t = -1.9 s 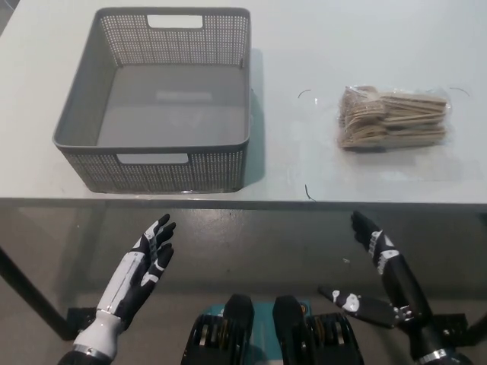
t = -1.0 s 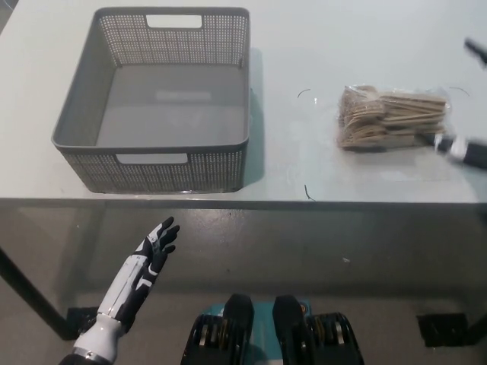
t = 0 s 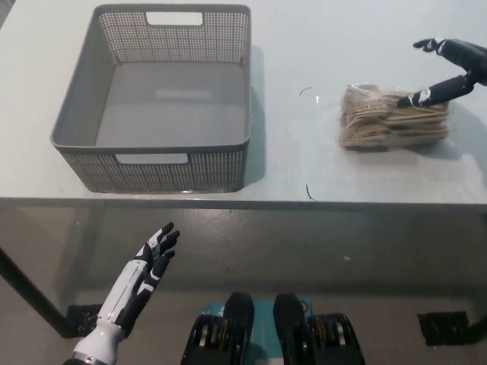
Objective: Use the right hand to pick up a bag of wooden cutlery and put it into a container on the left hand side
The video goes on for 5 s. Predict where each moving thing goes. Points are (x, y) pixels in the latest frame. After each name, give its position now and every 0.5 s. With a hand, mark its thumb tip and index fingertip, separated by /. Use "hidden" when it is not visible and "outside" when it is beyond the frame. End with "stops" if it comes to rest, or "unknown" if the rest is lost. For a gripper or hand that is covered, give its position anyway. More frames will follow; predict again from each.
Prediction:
clear bag of wooden cutlery: (393, 119) (393, 119) (393, 119) (393, 119) (393, 119) (393, 119) (393, 119) (393, 122) (393, 126) (390, 129) (387, 123)
left hand: (174, 252)/(173, 223) (174, 252)/(173, 223) (174, 252)/(174, 223) (174, 259)/(177, 223) (177, 255)/(178, 217) (179, 255)/(180, 217) (183, 249)/(184, 211) (189, 252)/(188, 211) (191, 245)/(192, 205) stops
right hand: (398, 104)/(413, 46) (402, 106)/(413, 50) (408, 100)/(416, 46) (423, 100)/(430, 48) (414, 94)/(418, 46) (407, 97)/(407, 51) (406, 106)/(404, 68) (390, 138)/(390, 96) (389, 141)/(389, 100) (389, 146)/(387, 106) (386, 139)/(388, 100)

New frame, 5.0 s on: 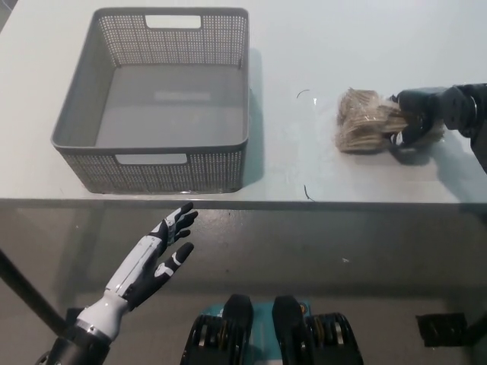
clear bag of wooden cutlery: (387, 123) (387, 113) (387, 90) (332, 46) (255, 20) (160, 38) (142, 117) (142, 135) stops
left hand: (193, 243)/(193, 203) (193, 243)/(193, 204) (195, 241)/(193, 200) (196, 242)/(194, 201) (199, 244)/(196, 204) (209, 250)/(207, 209) (216, 252)/(212, 209) (217, 250)/(213, 207) (218, 251)/(213, 208) (214, 259)/(211, 219) (205, 262)/(202, 224)
right hand: (386, 139)/(388, 100) (386, 129)/(394, 87) (387, 84)/(390, 49) (336, 36)/(341, 19) (264, 6)/(269, 0) (169, 21)/(171, 0) (157, 41)/(170, 0) (218, 15)/(249, 0) (275, 10)/(320, 0) (337, 141)/(372, 50) (347, 286)/(377, 216)

